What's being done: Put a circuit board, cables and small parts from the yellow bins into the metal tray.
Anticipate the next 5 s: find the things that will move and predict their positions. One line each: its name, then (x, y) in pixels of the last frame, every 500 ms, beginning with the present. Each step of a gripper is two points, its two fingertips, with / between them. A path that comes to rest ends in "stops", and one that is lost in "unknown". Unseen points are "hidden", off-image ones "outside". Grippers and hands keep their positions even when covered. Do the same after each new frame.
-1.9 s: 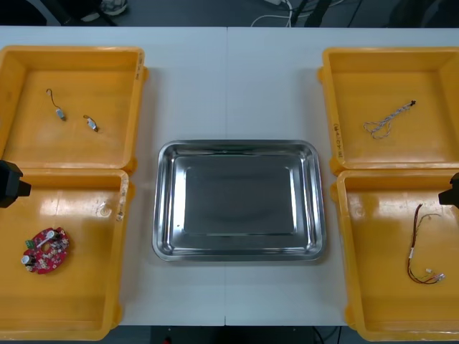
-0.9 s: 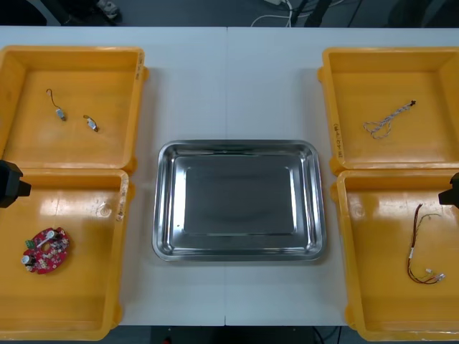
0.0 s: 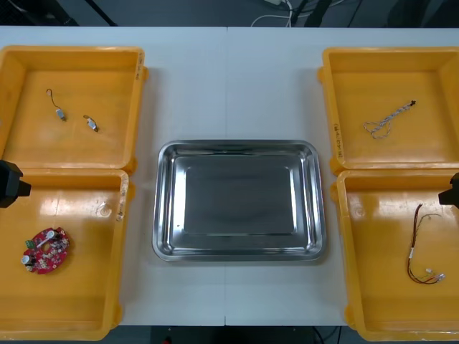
robot's left gripper: (29, 191)/outside (29, 191)/outside (29, 191)/outside (29, 191)/outside (29, 191)/outside (28, 198)/outside (21, 199)/outside (16, 198)/outside (11, 211)/outside (3, 210)/outside outside
robot's right gripper: (440, 200)/outside (440, 200)/outside (440, 200)/outside (440, 200)/outside (440, 200)/outside (440, 200)/outside (439, 196)/outside (429, 213)/(454, 215) (420, 231)/(445, 235) (410, 240)/(434, 246) (405, 246)/(429, 255)

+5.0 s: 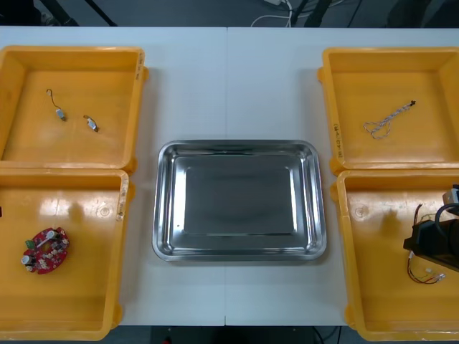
round red circuit board: (46, 251) (46, 251) (46, 251) (46, 251) (46, 251) (46, 251) (46, 251) (46, 251) (42, 252) (40, 252) (35, 248)
red, black and yellow cable: (420, 249) (420, 249) (420, 248) (423, 247) (426, 246) (431, 232) (438, 209) (445, 187) (439, 174) (410, 172) (388, 177)
robot's left gripper: outside (15, 215)/outside (26, 221)/(2, 233) (35, 234)/(11, 246) (42, 237)/(19, 249) (43, 238)/(20, 250) (44, 241)/(22, 253) (40, 247)/(24, 256) (33, 249)/(31, 250) (32, 250)/(30, 251) (20, 246)/(18, 247)
robot's right gripper: (405, 246)/(429, 255) (399, 249)/(422, 259) (397, 251)/(420, 260) (409, 256)/(409, 256) (416, 255)/(417, 255) (439, 245)/(440, 245) (435, 206)/(436, 206) (444, 194)/(444, 194) (443, 183)/(443, 183) (412, 183)/(413, 183) (389, 186)/(389, 186)

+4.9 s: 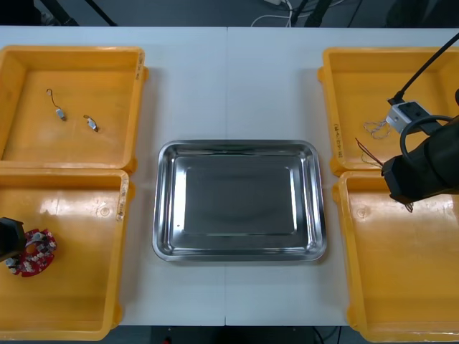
round red circuit board: (32, 253) (51, 227) (70, 201) (89, 176) (133, 168) (158, 186) (184, 204) (204, 218) stops
red, black and yellow cable: (389, 177) (384, 177) (378, 176) (373, 176) (372, 176) (372, 177) (371, 178) (371, 178) (371, 178) (370, 180) (344, 186)
robot's left gripper: (19, 251)/(17, 252) (22, 226)/(20, 227) (22, 198)/(20, 198) (80, 164)/(78, 164) (125, 155)/(123, 155) (169, 178)/(167, 178) (187, 194)/(185, 194) (196, 206)/(194, 206) (200, 206)/(191, 206) (209, 206)/(186, 204) (201, 199)/(178, 199)
robot's right gripper: (392, 188)/(393, 187) (382, 184)/(383, 184) (377, 185)/(377, 185) (377, 186)/(377, 185) (376, 186)/(377, 186) (376, 187)/(377, 186) (374, 189)/(375, 188) (374, 189)/(375, 189) (374, 189)/(375, 189) (374, 189)/(375, 189) (358, 195)/(358, 195)

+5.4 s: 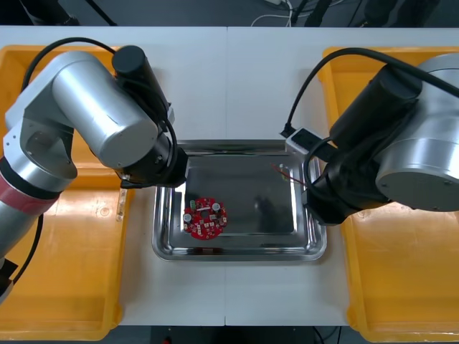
red, black and yellow cable: (310, 192) (280, 208) (274, 221) (271, 221) (269, 222) (269, 222) (270, 219) stops
robot's left gripper: (179, 179)/(155, 177) (156, 146)/(131, 147) (124, 118)/(99, 119) (87, 111)/(62, 113) (71, 106)/(48, 105) (67, 104)/(43, 104) (65, 106)/(43, 107) (66, 114)/(44, 115) (67, 114)/(45, 115) (67, 114)/(54, 115) (65, 112)/(61, 112)
robot's right gripper: (320, 199)/(321, 199) (288, 212)/(288, 212) (283, 222)/(283, 222) (281, 217)/(281, 216) (282, 228)/(282, 228) (283, 228)/(284, 212) (282, 230)/(285, 207) (292, 215)/(298, 193) (314, 174)/(324, 152) (343, 140)/(359, 125) (377, 125)/(398, 115)

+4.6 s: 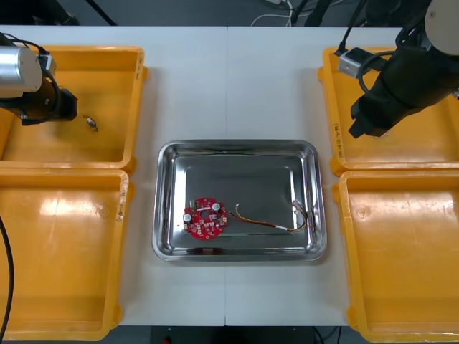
small silver part with long wire: hidden hidden (56, 101) (52, 92) hidden hidden hidden hidden hidden hidden hidden
robot's left gripper: (64, 115)/(58, 115) (66, 112)/(61, 112) (68, 107)/(63, 107) (60, 92)/(55, 91) (80, 94)/(74, 93) (135, 118)/(130, 117) (180, 146)/(175, 146) (191, 170)/(186, 171) (191, 176)/(187, 176) (193, 174)/(188, 174) (205, 170)/(183, 171)
robot's right gripper: (351, 135)/(369, 121) (384, 125)/(406, 116) (402, 114)/(426, 112) (383, 103)/(406, 105) (395, 102)/(419, 105) (395, 100)/(416, 111) (391, 103)/(410, 115) (389, 109)/(407, 122) (387, 106)/(402, 120) (379, 115)/(394, 129) (375, 116)/(390, 130)

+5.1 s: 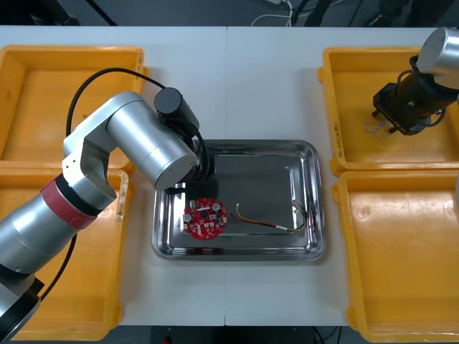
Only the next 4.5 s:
twisted white and purple cable: (388, 121) (386, 119) (386, 112) (391, 102) (403, 95) (370, 93) (337, 113) (309, 132) (290, 149) (276, 164)
robot's left gripper: (205, 169)/(184, 171) (204, 174)/(182, 175) (179, 148)/(155, 152) (136, 126)/(111, 130) (105, 121)/(80, 124) (96, 114)/(73, 115) (98, 118)/(76, 119) (99, 125)/(78, 126) (100, 126)/(79, 128) (96, 126)/(87, 126)
robot's right gripper: (375, 116)/(390, 130) (381, 122)/(381, 122) (380, 114)/(381, 115) (388, 105)/(388, 105) (402, 97)/(403, 97) (371, 93)/(372, 93) (342, 109)/(342, 109) (309, 134)/(310, 134) (286, 151)/(286, 151) (285, 163)/(285, 162)

